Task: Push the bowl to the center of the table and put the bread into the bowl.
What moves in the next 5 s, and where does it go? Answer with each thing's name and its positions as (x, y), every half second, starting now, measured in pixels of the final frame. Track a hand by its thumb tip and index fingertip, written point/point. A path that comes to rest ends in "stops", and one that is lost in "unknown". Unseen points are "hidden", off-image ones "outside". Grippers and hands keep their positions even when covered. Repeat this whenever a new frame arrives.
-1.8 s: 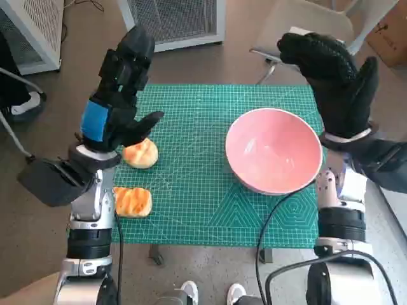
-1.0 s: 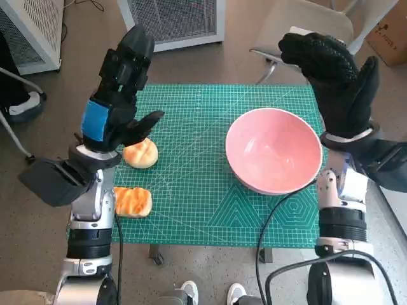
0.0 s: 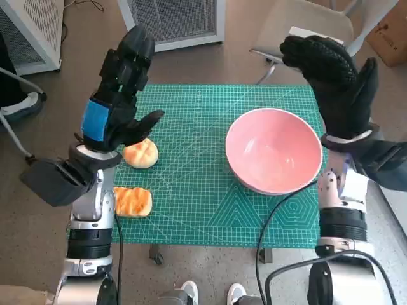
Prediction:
pink bowl: (273, 151) (273, 151) (273, 151) (273, 151) (273, 151) (273, 151) (273, 151) (273, 151) (273, 151) (270, 152) (260, 155)
hand on the left: (162, 113)/(150, 40) (163, 115)/(152, 41) (162, 114)/(151, 39) (162, 114)/(151, 41) (161, 116)/(150, 44) (161, 119)/(150, 45) (160, 120)/(149, 46) (160, 120)/(148, 46) stops
hand on the right: (372, 60)/(286, 44) (387, 55)/(310, 42) (393, 56)/(343, 43) (387, 63)/(345, 56) (378, 75)/(340, 72) (375, 85)/(339, 83) (368, 92)/(334, 91) (361, 100)/(330, 100) (353, 106)/(325, 108) (342, 104)/(315, 106) (331, 97)/(303, 100)

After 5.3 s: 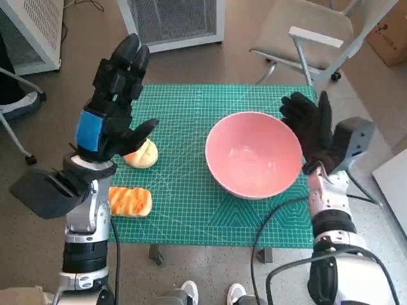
pink bowl: (254, 156) (248, 157) (242, 158) stops
hand on the left: (156, 121)/(145, 48) (155, 123)/(142, 49) (153, 125)/(139, 51) (151, 125)/(136, 52) (149, 126)/(133, 53) (147, 126)/(131, 54) (147, 126)/(131, 53) (147, 125)/(131, 52) (148, 129)/(133, 56) (150, 140)/(136, 62) (136, 165)/(129, 88)
hand on the right: (324, 93)/(296, 95) (312, 88)/(284, 91) (301, 84)/(272, 86) (293, 80)/(264, 83) (287, 77)/(258, 81) (280, 74)/(251, 79) (304, 61)/(263, 57) (327, 47)/(274, 35) (359, 56)/(275, 37) (359, 64)/(271, 45) (362, 65)/(273, 46)

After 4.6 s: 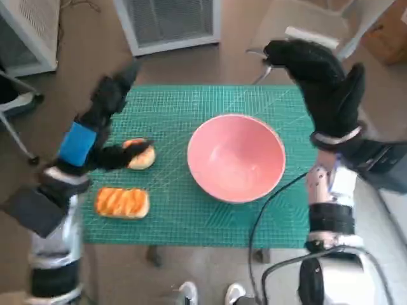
long striped bread: (127, 201) (127, 201) (127, 201) (127, 201) (127, 201) (127, 201) (127, 201) (127, 200) (127, 197) (127, 188) (136, 170)
hand on the left: (150, 142)/(137, 64) (133, 170)/(128, 94) (124, 190)/(126, 121) (121, 201)/(130, 145) (121, 207)/(135, 159) (125, 210)/(138, 168) (127, 213)/(140, 176) (128, 213)/(140, 178) (129, 212)/(140, 179) (129, 204)/(143, 172) (137, 189)/(154, 154)

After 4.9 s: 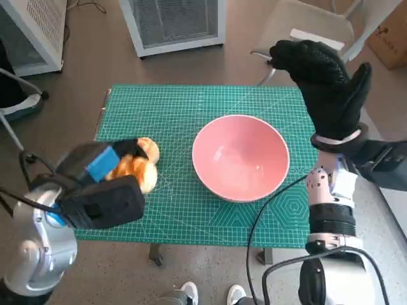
long striped bread: (128, 174) (168, 156) (207, 138) (231, 131) (246, 131) (247, 132) (236, 160) (235, 172) (244, 163) (245, 158) (245, 157)
hand on the left: (129, 193)/(146, 157) (169, 176)/(187, 140) (208, 159)/(228, 123) (232, 152)/(253, 118) (246, 151)/(266, 121) (248, 151)/(270, 124) (250, 153)/(271, 119) (251, 154)/(270, 110) (250, 153)/(267, 106) (242, 152)/(265, 103) (222, 146)/(248, 92)
hand on the right: (366, 65)/(275, 47) (366, 68)/(275, 49) (366, 70)/(274, 50) (371, 73)/(278, 53) (378, 77)/(284, 55) (381, 77)/(287, 54) (380, 76)/(287, 54) (379, 75)/(287, 53) (378, 75)/(286, 54) (375, 75)/(285, 55) (373, 74)/(283, 54)

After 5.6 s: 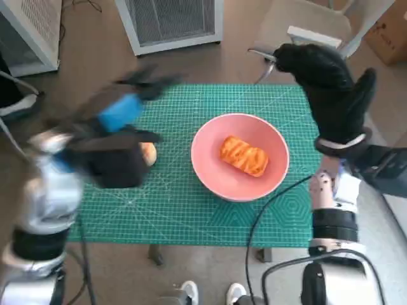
hand on the left: (158, 137)/(180, 78) (128, 146)/(139, 83) (123, 152)/(132, 90) (121, 157)/(128, 97) (123, 163)/(129, 105) (128, 167)/(135, 115) (133, 170)/(142, 125) (138, 171)/(148, 134) (141, 170)/(151, 138) stops
hand on the right: (370, 71)/(279, 51) (367, 70)/(275, 51) (364, 68)/(272, 51) (363, 68)/(271, 51) (363, 68)/(271, 51) (362, 67)/(271, 51) (361, 67)/(270, 51) (361, 66)/(270, 51) (362, 66)/(271, 51) stops

